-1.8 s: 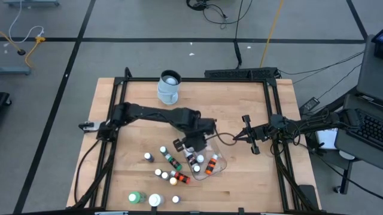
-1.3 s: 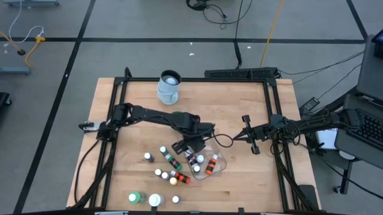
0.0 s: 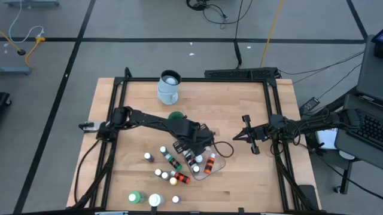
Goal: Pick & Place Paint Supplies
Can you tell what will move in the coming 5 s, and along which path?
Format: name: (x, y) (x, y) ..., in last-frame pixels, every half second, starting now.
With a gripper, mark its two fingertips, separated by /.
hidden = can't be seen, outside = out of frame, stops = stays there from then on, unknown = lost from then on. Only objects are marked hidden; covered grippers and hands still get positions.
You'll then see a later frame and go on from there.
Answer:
clear plastic tray: (199, 151) (202, 150) (204, 150) (207, 149) (211, 148) stops
white paint bottle with dark label: (189, 158) (191, 157) (193, 155) (196, 153) (199, 152) stops
pale paint bottle with white cap: (199, 159) (200, 159) (202, 158) (204, 157) stops
robot's left gripper: (198, 138)/(190, 144) (184, 150)/(184, 150) (176, 148)/(176, 148) (184, 142)/(184, 142) (189, 137)/(189, 137) (182, 151)/(182, 151) (167, 157)/(167, 157) (165, 146)/(165, 147) (164, 149)/(164, 150) stops
robot's right gripper: (234, 140)/(234, 139) (234, 140)/(234, 139) (234, 140)/(234, 139) (234, 140)/(234, 139) (234, 140)/(234, 139) (234, 140)/(234, 140) (233, 139)/(233, 138) (217, 148)/(215, 143) (208, 156)/(204, 145) (206, 157)/(203, 148) (205, 155)/(202, 146)

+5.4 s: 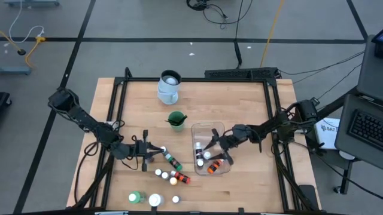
pale paint bottle with white cap: (207, 156) (206, 156) (206, 156) (205, 156) (204, 155) (208, 147) (214, 139) stops
robot's right gripper: (207, 158)/(203, 149) (207, 159)/(203, 150) (207, 158)/(203, 150) (203, 159)/(200, 151) (202, 157)/(201, 153) (206, 148)/(205, 144) (212, 139)/(211, 135) (209, 140)/(209, 136) (209, 139)/(209, 133) (209, 140)/(209, 131) (202, 169)/(197, 158)

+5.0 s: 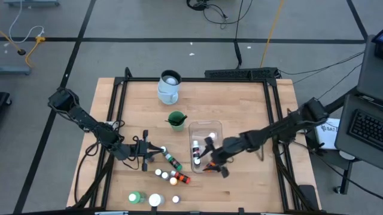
black paint bottle with white cap: (197, 162) (197, 162) (197, 162) (200, 159) (205, 143) (206, 134) stops
robot's right gripper: (202, 169)/(197, 158) (195, 168)/(191, 158) (196, 166)/(193, 160) (197, 163)/(195, 159) (203, 144)/(202, 139) (202, 134)/(202, 130) (201, 135)/(200, 130) (200, 135)/(200, 129) (202, 141)/(200, 132) (216, 159)/(212, 151) (213, 170)/(207, 160)

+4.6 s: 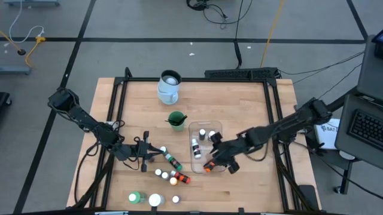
robot's right gripper: (215, 162)/(211, 154) (213, 169)/(206, 160) (207, 162)/(200, 153) (199, 154)/(194, 147) (195, 155)/(191, 148) (193, 155)/(189, 148) (198, 152)/(195, 144) (197, 154)/(194, 146) (197, 154)/(194, 146) (204, 155)/(201, 148) (206, 158)/(201, 151)

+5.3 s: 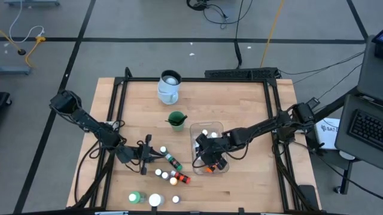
robot's left gripper: (164, 157)/(164, 158) (164, 157)/(164, 158) (164, 157)/(164, 158) (164, 157)/(164, 158) (166, 154)/(166, 155) (170, 155)/(170, 155) (154, 164)/(154, 165) (149, 151)/(150, 157) (148, 150)/(149, 163) (145, 149)/(146, 161) (147, 148)/(147, 159)
robot's right gripper: (203, 160)/(198, 153) (206, 167)/(201, 161) (200, 161)/(196, 155) (211, 159)/(209, 156) (229, 136)/(229, 136) (231, 132)/(231, 132) stops

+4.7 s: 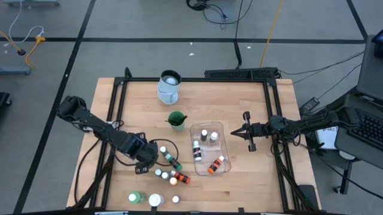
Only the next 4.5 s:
robot's left gripper: (145, 149)/(146, 161) (146, 148)/(147, 158) (146, 151)/(147, 155) (146, 145)/(147, 149) (187, 138)/(187, 143) (202, 134)/(202, 138) (205, 136)/(205, 140) (204, 136)/(205, 140) (199, 135)/(200, 146) (179, 123)/(181, 136)

